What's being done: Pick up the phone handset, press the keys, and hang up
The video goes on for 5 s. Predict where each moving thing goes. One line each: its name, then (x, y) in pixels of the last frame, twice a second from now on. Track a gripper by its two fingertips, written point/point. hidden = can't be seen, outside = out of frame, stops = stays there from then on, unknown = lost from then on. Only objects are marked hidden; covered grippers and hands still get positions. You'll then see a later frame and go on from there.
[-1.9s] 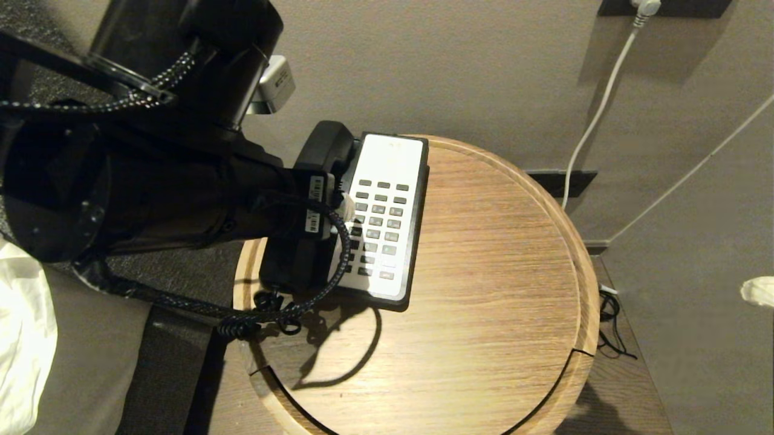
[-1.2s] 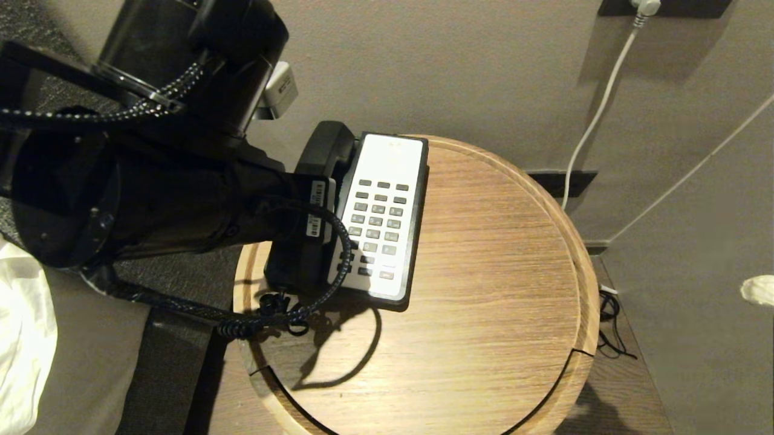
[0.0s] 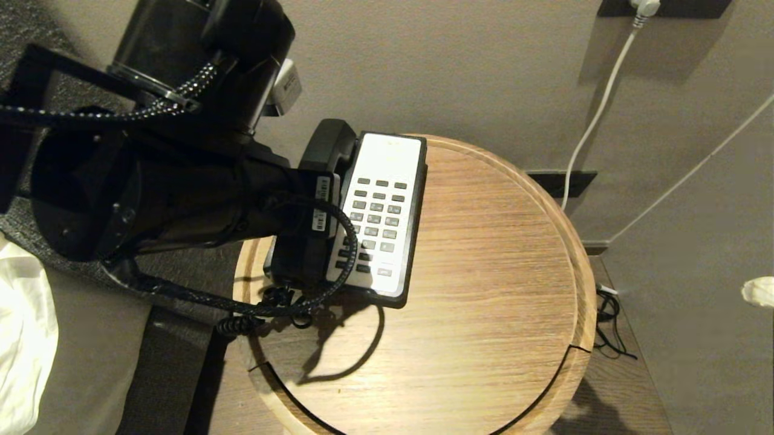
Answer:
robot's left gripper: (298, 201)/(330, 205) (309, 196)/(340, 200) (306, 213)/(337, 218) (301, 209)/(332, 214) (291, 195)/(322, 200) (302, 184)/(333, 188) (302, 198)/(333, 203) (302, 206)/(332, 211) (297, 207)/(338, 215) (278, 201)/(342, 213) (249, 172)/(330, 179)

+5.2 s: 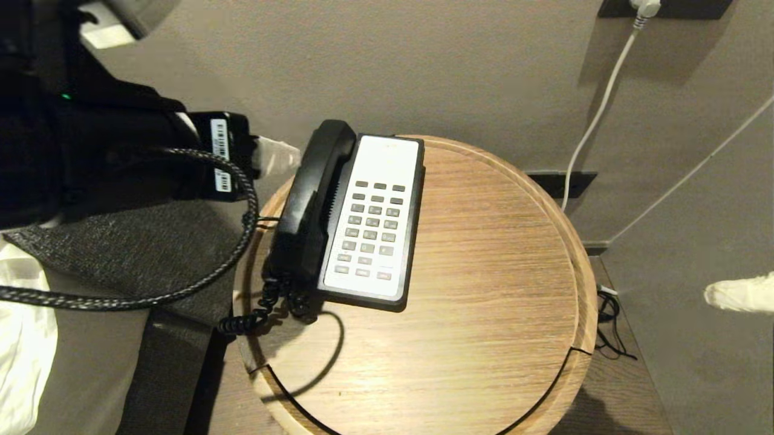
robot's left gripper: (228, 153)/(295, 155) (125, 114)/(129, 114) outside outside outside outside outside outside outside outside outside
robot's right gripper: (709, 294)/(710, 294) (580, 242)/(582, 242) (443, 249)/(445, 249) (397, 271)/(399, 271) (384, 275)/(386, 274) (378, 270)/(379, 270) (384, 269)/(386, 268) (390, 255)/(392, 255) (437, 228)/(439, 228) (728, 188)/(728, 189) outside

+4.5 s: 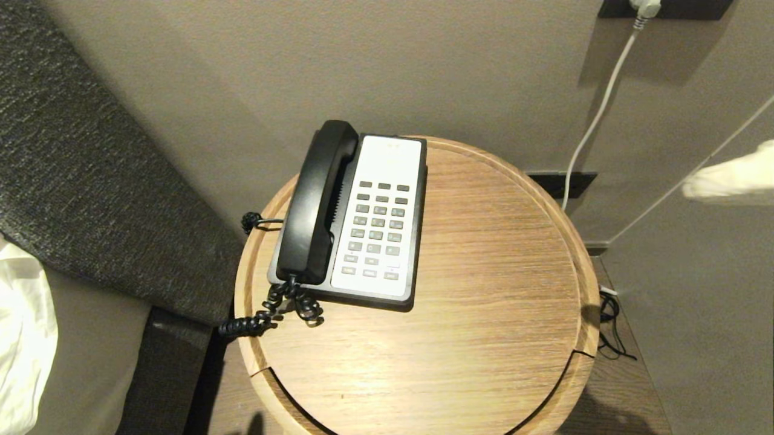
robot's right gripper: (694, 189)/(695, 190) outside outside outside outside outside outside stops

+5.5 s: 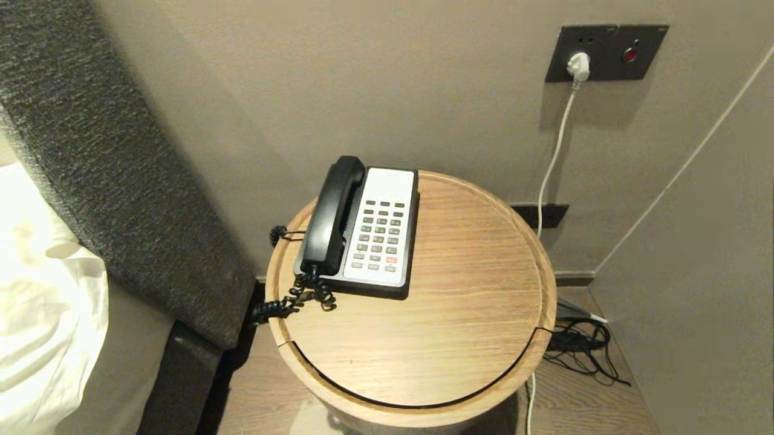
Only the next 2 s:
black phone handset: (333, 215) (339, 225) (344, 236) (348, 244) (348, 247)

